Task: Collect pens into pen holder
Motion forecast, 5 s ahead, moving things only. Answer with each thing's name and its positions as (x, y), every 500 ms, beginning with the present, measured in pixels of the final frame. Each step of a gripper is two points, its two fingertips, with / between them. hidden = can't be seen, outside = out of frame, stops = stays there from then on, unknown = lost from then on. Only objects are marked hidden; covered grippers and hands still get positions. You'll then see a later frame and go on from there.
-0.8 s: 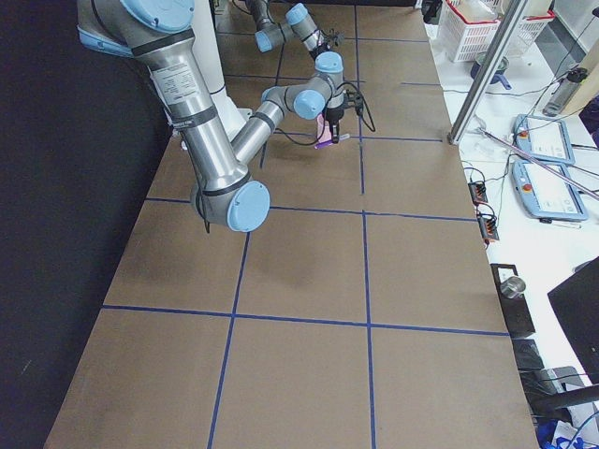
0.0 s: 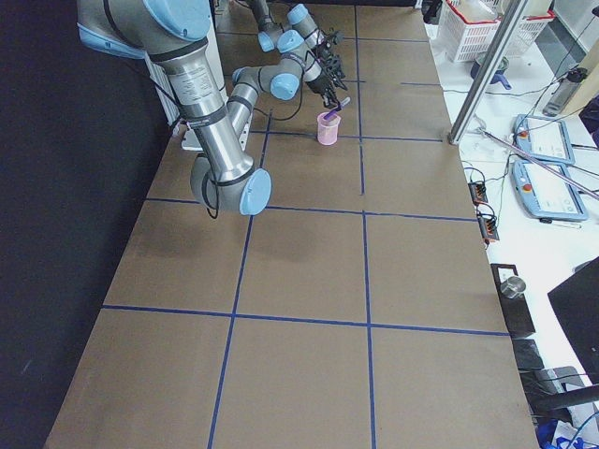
purple pen: (337, 109) (337, 108) (337, 108) hidden hidden hidden (330, 123) stops
robot's left gripper: (344, 79)/(339, 87) (344, 79)/(340, 87) (345, 79)/(340, 87) (345, 78)/(340, 86) (350, 73)/(345, 82) (358, 57)/(352, 66) (366, 25)/(360, 33) outside/(356, 8) outside outside outside
robot's right gripper: (338, 104)/(339, 108) (339, 101)/(339, 104) (339, 104)/(340, 107) (336, 96)/(337, 112) (346, 107)/(347, 125) (354, 152)/(357, 171) (365, 208)/(370, 231) (372, 273)/(377, 303) (361, 282)/(366, 313) (342, 283)/(346, 315) (337, 285)/(341, 317)

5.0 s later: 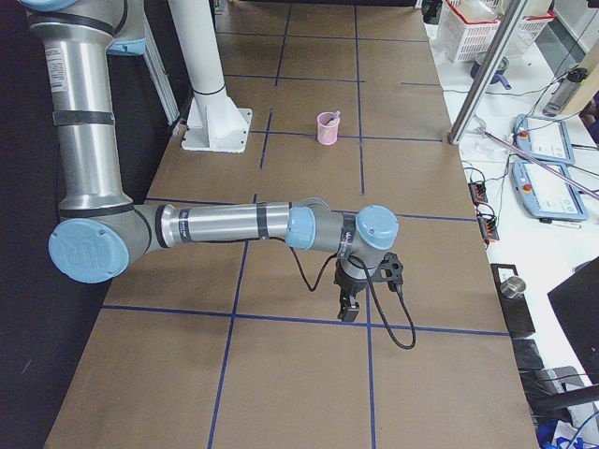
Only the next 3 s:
robot's right gripper: (337, 285)/(341, 317) (326, 284)/(328, 316) (323, 283)/(326, 315) (325, 279)/(328, 311) (330, 271)/(334, 303) (327, 271)/(331, 303) (322, 278)/(324, 310)

